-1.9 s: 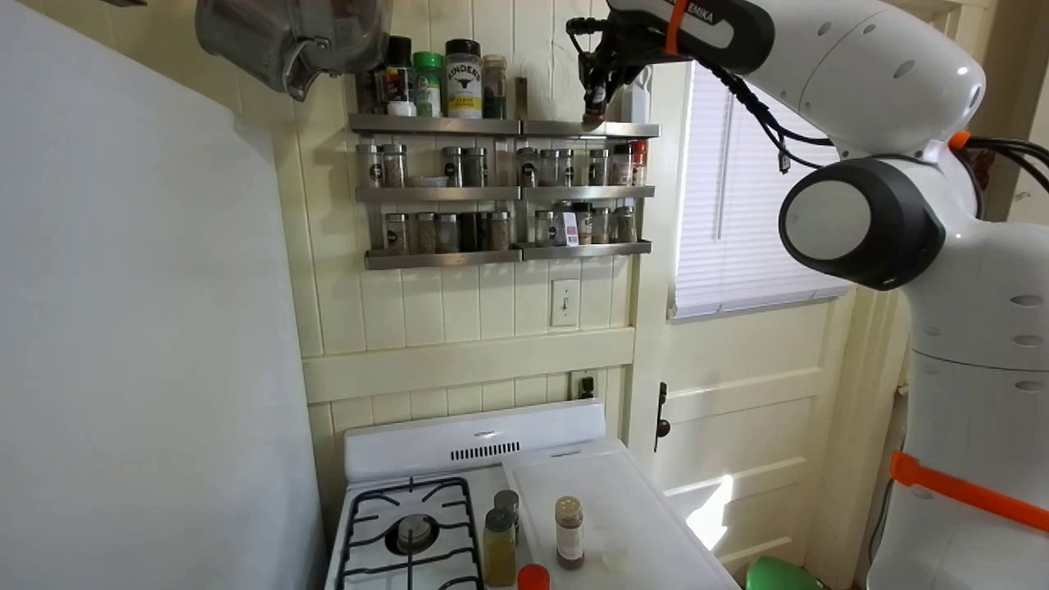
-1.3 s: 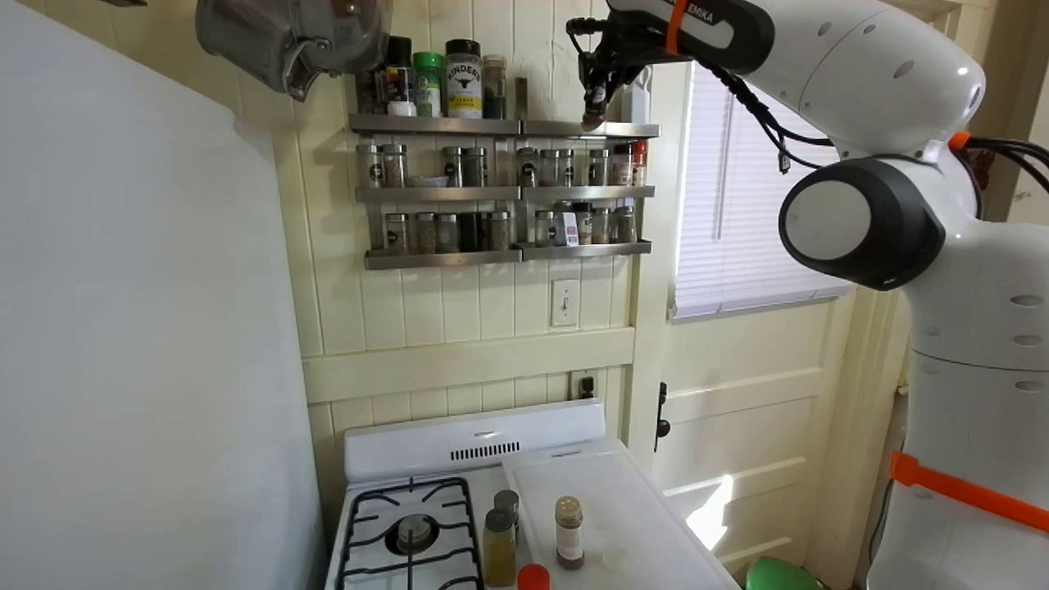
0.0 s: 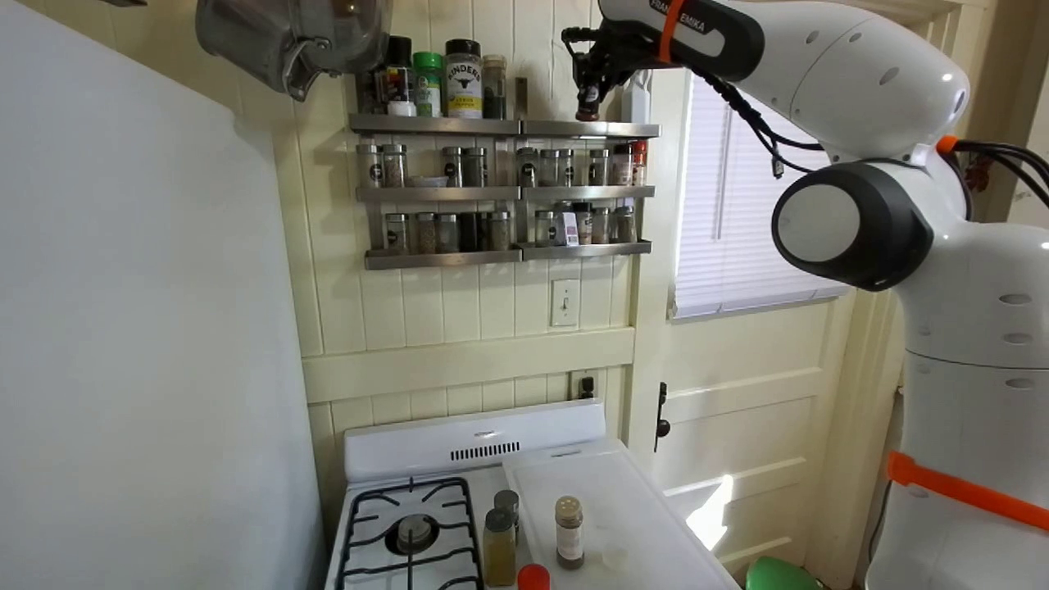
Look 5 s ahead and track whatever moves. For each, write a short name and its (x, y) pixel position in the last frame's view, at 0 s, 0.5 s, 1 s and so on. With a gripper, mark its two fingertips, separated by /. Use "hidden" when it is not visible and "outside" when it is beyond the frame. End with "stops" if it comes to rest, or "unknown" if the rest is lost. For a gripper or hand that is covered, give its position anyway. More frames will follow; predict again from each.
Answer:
gripper: (600, 100)/(584, 101) (602, 101)/(586, 101) (607, 102)/(590, 102) (606, 101)/(589, 101) (601, 109)/(584, 110) (600, 110)/(583, 111) (610, 105)/(575, 107) (614, 102)/(576, 105) (614, 93)/(575, 97) (625, 84)/(585, 88) (635, 85)/(593, 88)

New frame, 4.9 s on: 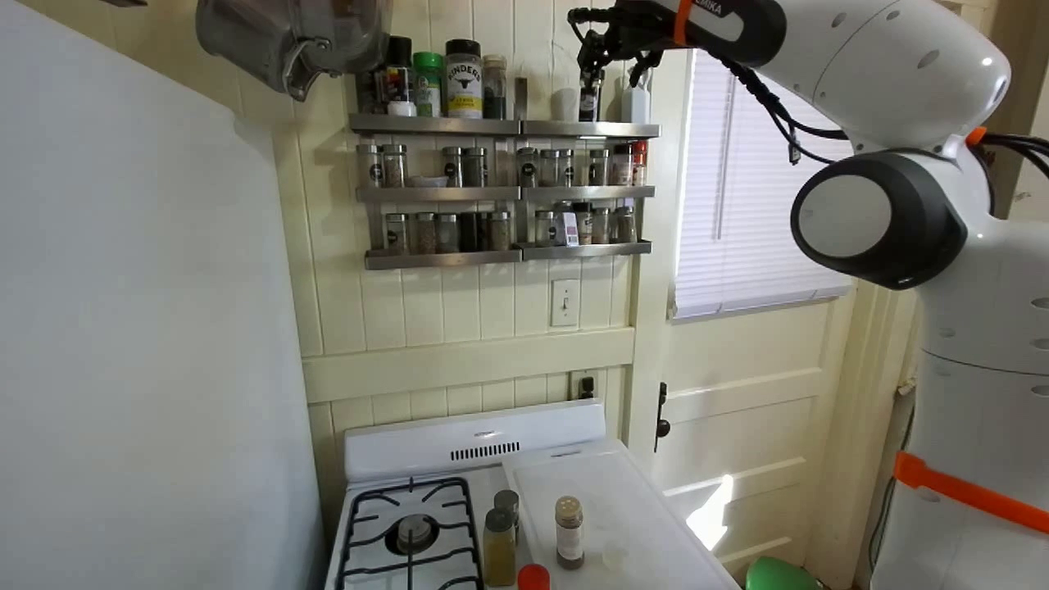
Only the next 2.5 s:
gripper: (633, 84)/(592, 88) (649, 92)/(606, 97) (661, 117)/(618, 124) (662, 150)/(620, 155) (647, 182)/(607, 182) (636, 203)/(598, 203)

